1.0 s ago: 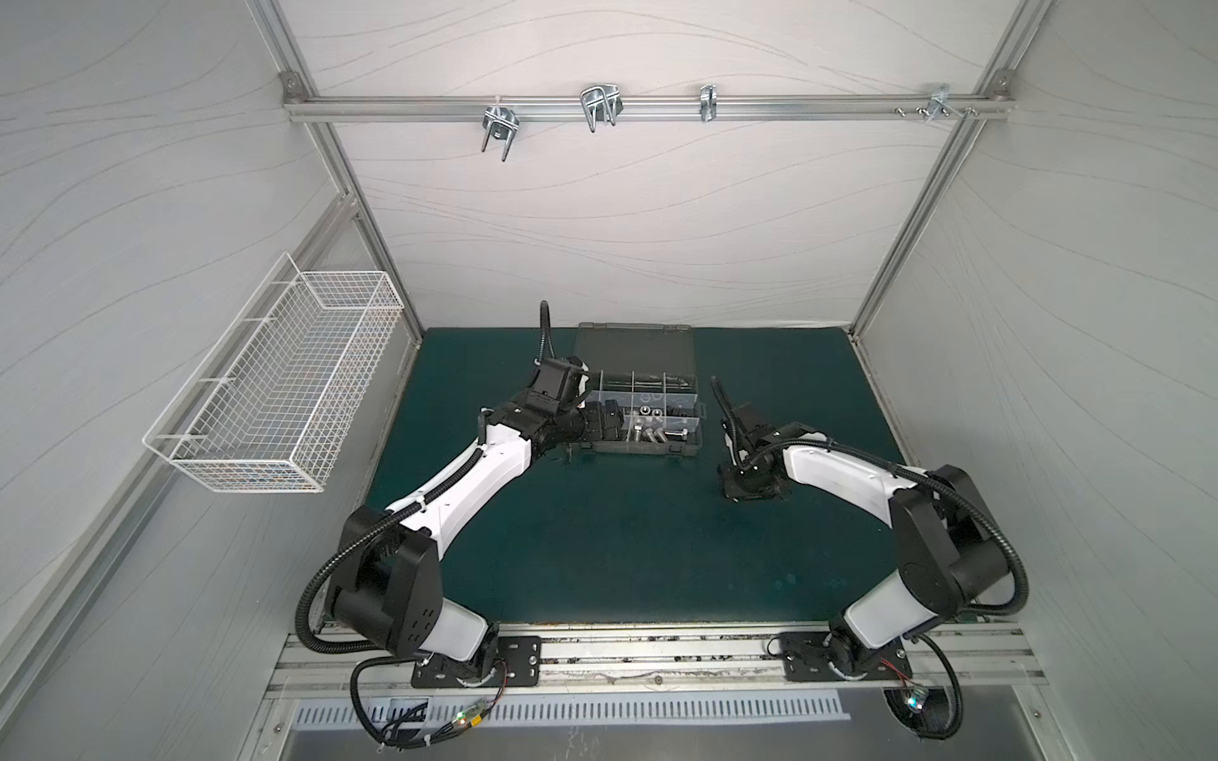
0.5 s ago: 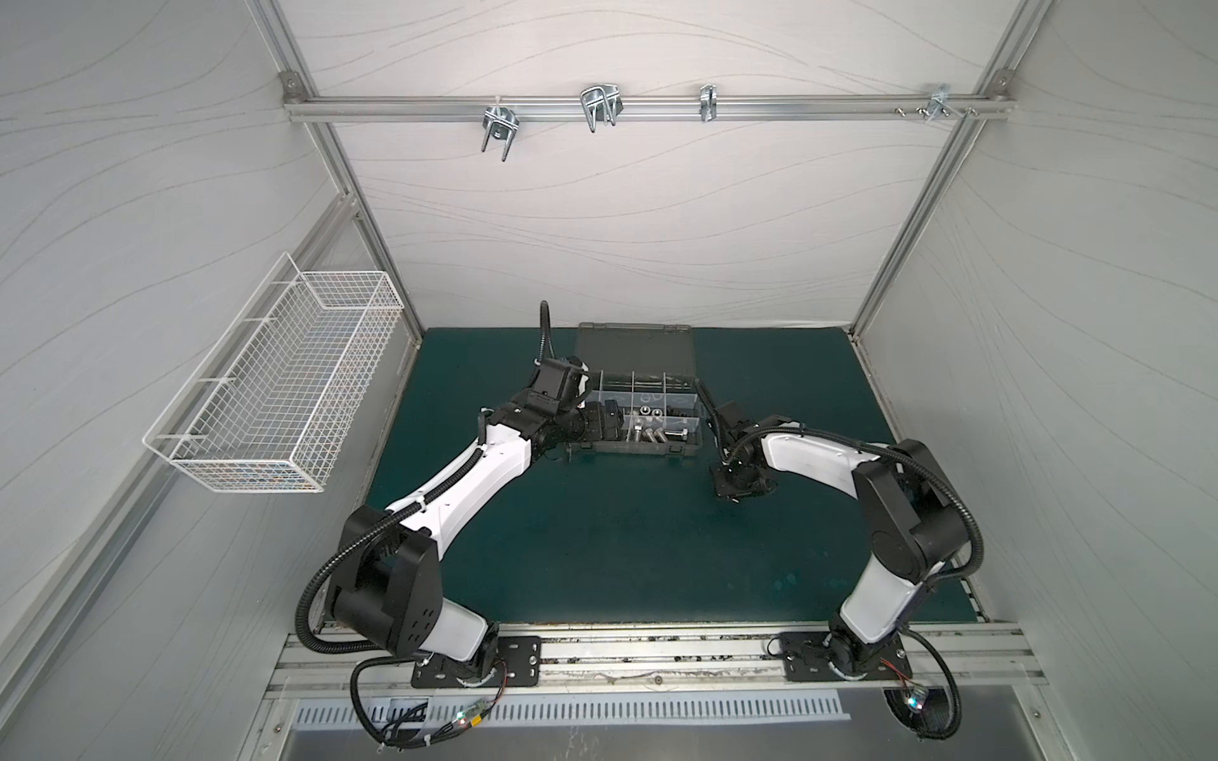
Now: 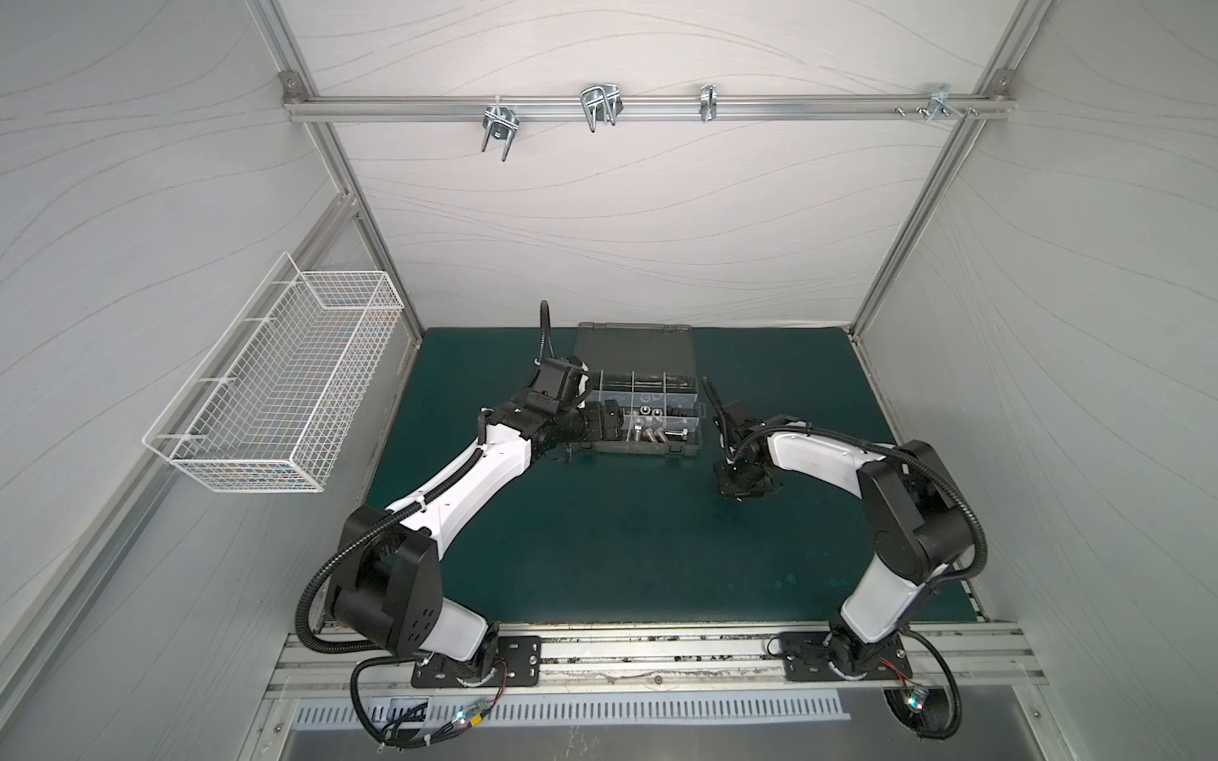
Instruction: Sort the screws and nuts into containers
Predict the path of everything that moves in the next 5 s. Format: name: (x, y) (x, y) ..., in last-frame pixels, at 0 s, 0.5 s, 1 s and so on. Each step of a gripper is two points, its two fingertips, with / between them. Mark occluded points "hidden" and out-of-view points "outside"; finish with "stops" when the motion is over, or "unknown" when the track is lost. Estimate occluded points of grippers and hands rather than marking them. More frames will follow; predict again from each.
left gripper: (619, 428)/(617, 407) (619, 428)/(617, 407) (619, 428)/(617, 407) (618, 429)/(616, 408) (615, 435)/(613, 412) (604, 446)/(602, 423) (596, 455)/(592, 432) (590, 457)/(586, 434) (577, 457)/(575, 436) (543, 453)/(541, 431) (528, 460)/(523, 436)
right gripper: (733, 497)/(721, 483) (738, 501)/(726, 490) (737, 506)/(729, 497) (735, 505)/(730, 499) (725, 498)/(721, 489) (668, 436)/(665, 426) (624, 407)/(620, 398) (615, 411)/(609, 398) (660, 405)/(653, 384) (756, 421)/(753, 399) (778, 443)/(780, 420)

